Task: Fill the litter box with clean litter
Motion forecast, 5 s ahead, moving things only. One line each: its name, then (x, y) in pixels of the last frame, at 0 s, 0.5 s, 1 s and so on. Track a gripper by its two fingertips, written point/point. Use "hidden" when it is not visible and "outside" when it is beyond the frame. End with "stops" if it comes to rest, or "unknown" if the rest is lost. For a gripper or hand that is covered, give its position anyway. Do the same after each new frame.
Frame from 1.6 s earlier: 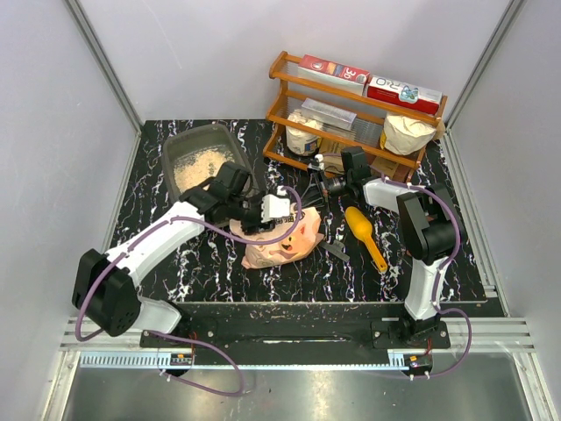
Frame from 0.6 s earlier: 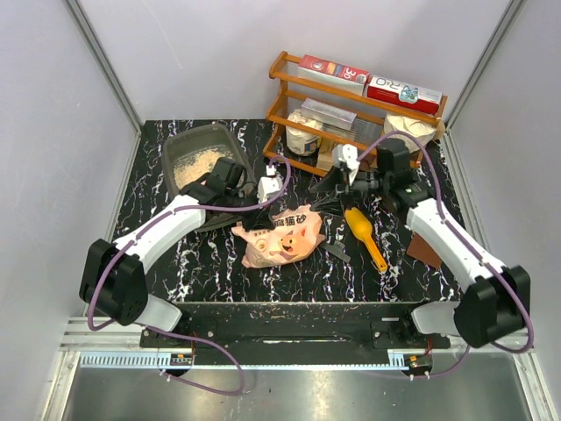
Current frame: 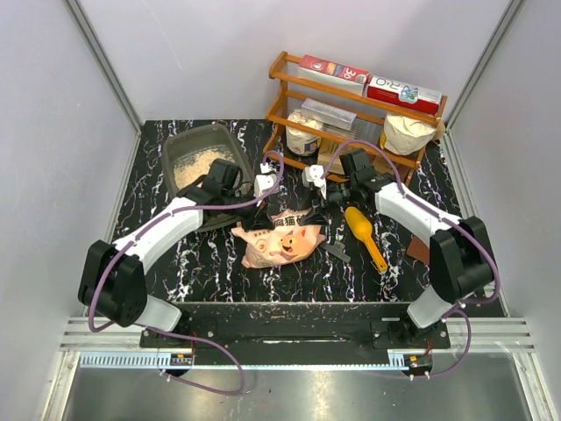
black bag clip: (336, 251) (336, 251) (337, 251) (338, 252) (339, 252) (339, 253) (339, 253) (339, 253) (339, 253) (339, 253) (346, 240)
robot's left gripper: (275, 227)/(275, 227) (257, 225)/(259, 231) (247, 230)/(247, 230) (261, 210)/(265, 223) (288, 210)/(288, 211) (286, 212)/(286, 212) (301, 208)/(302, 212) (303, 212)/(303, 212) stops
robot's right gripper: (299, 223)/(297, 210) (299, 220)/(299, 220) (296, 219)/(296, 219) (300, 215)/(300, 215) (301, 212)/(301, 211) (303, 210)/(303, 210) (303, 211)/(303, 211) (333, 195)/(337, 188) (347, 242)/(352, 237) (348, 248)/(352, 246) (344, 251)/(344, 251)

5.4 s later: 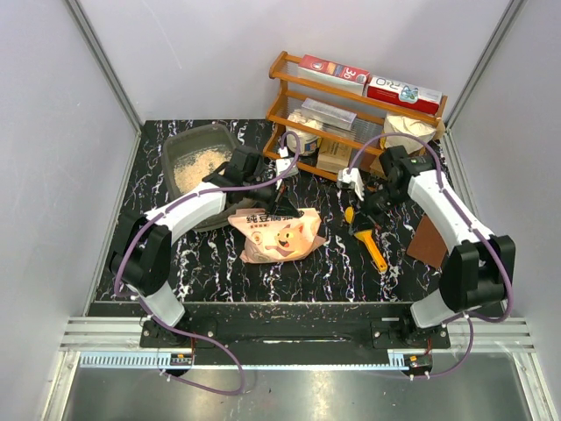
black bag clip: (354, 225) (323, 220) (314, 216) (314, 216) (315, 219) (315, 219) (318, 218) (338, 209) (331, 213) (324, 211) (316, 209)
robot's left gripper: (300, 214)/(300, 214) (300, 214)/(300, 214) (301, 211)/(302, 214) (305, 214)/(305, 214) (307, 217)/(307, 217) (307, 217)/(307, 217) (305, 213)/(306, 219) (301, 215)/(301, 215) (302, 216)/(302, 216) (300, 213)/(301, 217) (267, 215)/(268, 220)
robot's right gripper: (349, 232)/(349, 232) (328, 219)/(328, 219) (322, 216)/(322, 216) (323, 219)/(325, 212) (324, 222)/(325, 210) (321, 228)/(321, 218) (322, 220)/(322, 220) (340, 212)/(340, 211) (340, 210)/(339, 210) (336, 211)/(336, 211) (326, 207)/(326, 207)

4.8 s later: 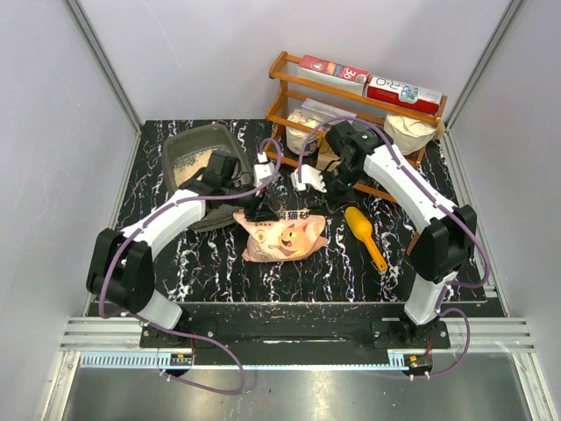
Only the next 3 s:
black bag clip: (319, 210) (310, 209) (305, 208) (304, 211) stops
robot's left gripper: (278, 213)/(280, 218) (261, 221)/(262, 223) (262, 220)/(262, 220) (262, 221)/(262, 221) (266, 222)/(266, 222) (267, 222)/(267, 222) (262, 195)/(270, 208)
robot's right gripper: (330, 208)/(330, 208) (321, 206)/(321, 205) (319, 204)/(319, 204) (316, 207)/(316, 207) (308, 212)/(308, 212) (307, 215)/(307, 214) (310, 196)/(308, 175)

